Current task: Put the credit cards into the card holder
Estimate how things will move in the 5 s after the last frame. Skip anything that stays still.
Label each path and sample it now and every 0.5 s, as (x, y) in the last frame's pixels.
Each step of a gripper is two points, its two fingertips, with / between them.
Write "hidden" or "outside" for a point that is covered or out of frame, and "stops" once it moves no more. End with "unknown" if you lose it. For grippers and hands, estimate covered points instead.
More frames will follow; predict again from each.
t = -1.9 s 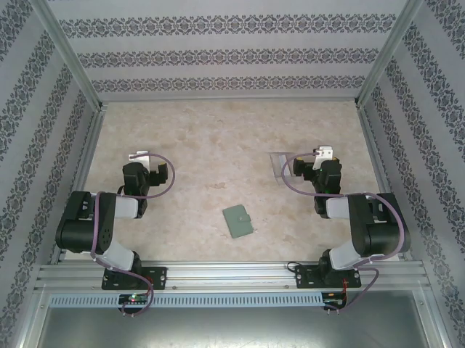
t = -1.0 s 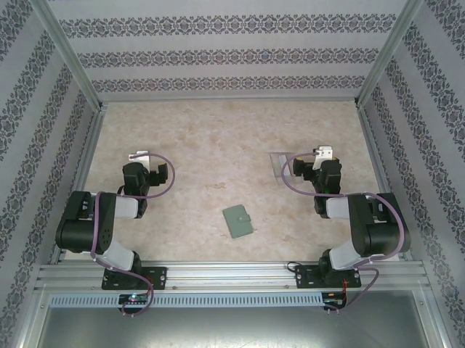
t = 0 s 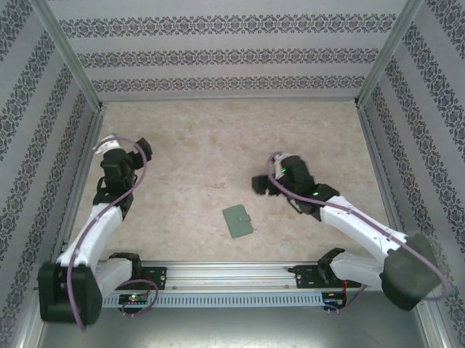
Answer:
green card holder wallet: (238, 221) (237, 221) (234, 221) (225, 218) (219, 215) (220, 215) (222, 211) (224, 208) stops
robot's left gripper: (118, 154)/(141, 142) (148, 188)/(166, 174) (180, 200)/(196, 190) (206, 212)/(214, 208) (205, 212)/(215, 208) (211, 215)/(213, 214) (214, 205)/(215, 205) (217, 203)/(217, 203) (220, 199)/(220, 199) (219, 201)/(220, 201) (214, 204)/(223, 201)
robot's right gripper: (256, 179)/(277, 176) (240, 231)/(258, 224) (238, 226)/(247, 225) (233, 221)/(235, 222) (230, 220)/(230, 220) (229, 221)/(230, 221) (231, 214)/(239, 214) (224, 207)/(234, 205) (227, 203)/(232, 202) (237, 201)/(238, 201) (241, 200)/(241, 200)

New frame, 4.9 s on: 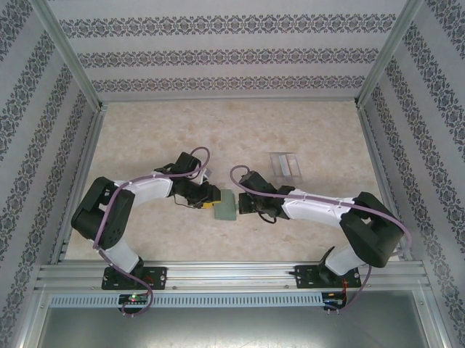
robot's left gripper: (215, 204)/(221, 201) (207, 199)/(218, 193) (202, 197)/(217, 185) (204, 199)/(215, 190) (204, 200)/(215, 191) (205, 200)/(215, 192) (204, 198)/(212, 194) (199, 204)/(208, 200) (196, 207)/(206, 203) (196, 207)/(206, 203) (194, 200)/(204, 193)
robot's right gripper: (243, 202)/(244, 202) (228, 193)/(228, 193) (226, 194)/(226, 194) (224, 192)/(225, 192) (233, 197)/(234, 197) (236, 199)/(236, 199) (247, 194)/(247, 194) (257, 199)/(258, 199) (257, 202)/(267, 203) (234, 199)/(246, 196) (217, 215)/(234, 208)

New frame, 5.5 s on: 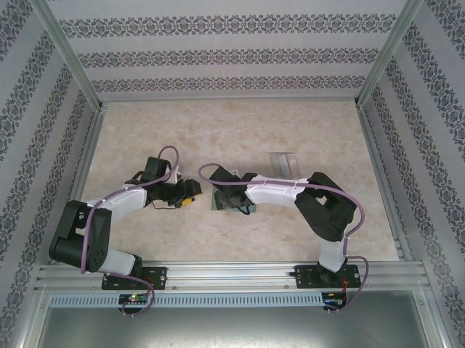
robot's left gripper: (194, 199)/(203, 192) (208, 196)/(216, 192) (210, 183)/(219, 179) (217, 183)/(224, 180) (216, 194)/(222, 192) (215, 196)/(221, 194) (215, 197)/(221, 195) (215, 197)/(221, 195) (215, 197)/(221, 195) (214, 196)/(221, 194) (203, 193)/(209, 188)
robot's right gripper: (223, 201)/(241, 198) (230, 194)/(248, 193) (234, 199)/(251, 199) (231, 200)/(251, 199) (239, 196)/(256, 197) (237, 199)/(252, 201) (234, 197)/(248, 200) (232, 195)/(240, 199) (228, 194)/(237, 198) (224, 194)/(233, 199) (210, 195)/(219, 199)

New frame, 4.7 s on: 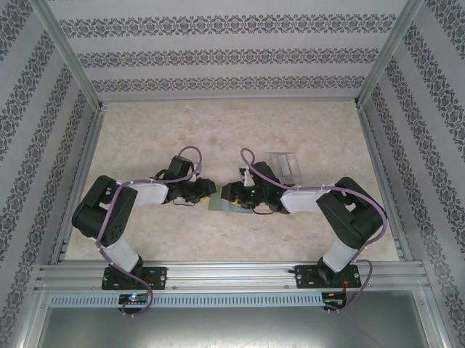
clear plastic card stand: (286, 167) (286, 167) (286, 167) (286, 167) hidden hidden (286, 167) (286, 167) (289, 167) (297, 167) (303, 166)
robot's left gripper: (210, 195)/(216, 191) (198, 190)/(204, 185) (194, 183)/(200, 179) (196, 175)/(203, 171) (199, 175)/(206, 172) (215, 174)/(224, 173) (206, 182)/(216, 182) (205, 182)/(215, 181) stops
robot's right gripper: (220, 195)/(229, 200) (205, 197)/(214, 201) (204, 198)/(213, 201) (207, 193)/(216, 195) (223, 179)/(235, 180) (276, 159)/(296, 154) (284, 167)/(303, 162) (279, 166)/(299, 161) (286, 167)/(304, 163) (293, 160)/(307, 157) (298, 159)/(300, 158)

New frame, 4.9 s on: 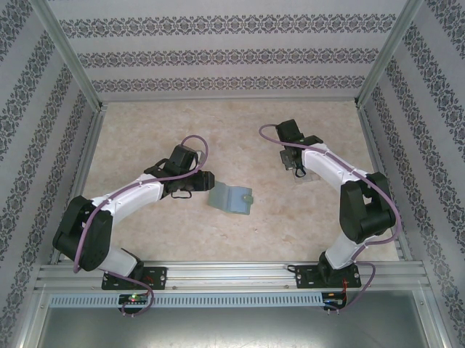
teal credit card: hidden hidden (265, 148) (244, 148) (235, 148) (235, 155) (235, 161) (235, 167) (236, 182) (235, 197) (233, 197)
robot's left gripper: (202, 182)/(212, 182) (203, 183)/(214, 182) (207, 164)/(218, 162) (226, 147)/(231, 142) (230, 143)/(232, 140) (231, 147)/(231, 147) (232, 155)/(232, 155) (232, 159)/(233, 159) (216, 172)/(230, 166) (205, 188)/(217, 185) (203, 198)/(209, 197)
robot's right gripper: (299, 159)/(301, 158) (298, 158)/(299, 158) (270, 149)/(270, 149) (250, 149)/(250, 149) (241, 148)/(241, 148) (249, 140)/(250, 144) (240, 161)/(242, 164) (238, 168)/(238, 168) (240, 187)/(240, 187) (237, 198)/(237, 198) (233, 198)/(234, 198)

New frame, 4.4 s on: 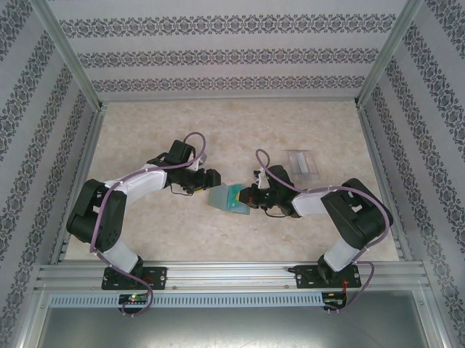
teal credit card: (235, 196) (233, 197) (231, 197) (229, 198) (226, 199) (226, 199) (228, 199) (230, 199) (228, 199) (224, 199) (221, 199)
robot's left gripper: (206, 188)/(220, 184) (203, 198)/(209, 197) stops
robot's right gripper: (237, 198)/(237, 198) (234, 198)/(234, 198) (230, 200)/(230, 200) (226, 198)/(226, 198) (222, 199)/(223, 200) (223, 197)/(226, 200) (229, 199)/(230, 200) (232, 200)/(232, 200) (228, 201)/(229, 202) (223, 199)/(226, 201) (227, 198)/(229, 200)

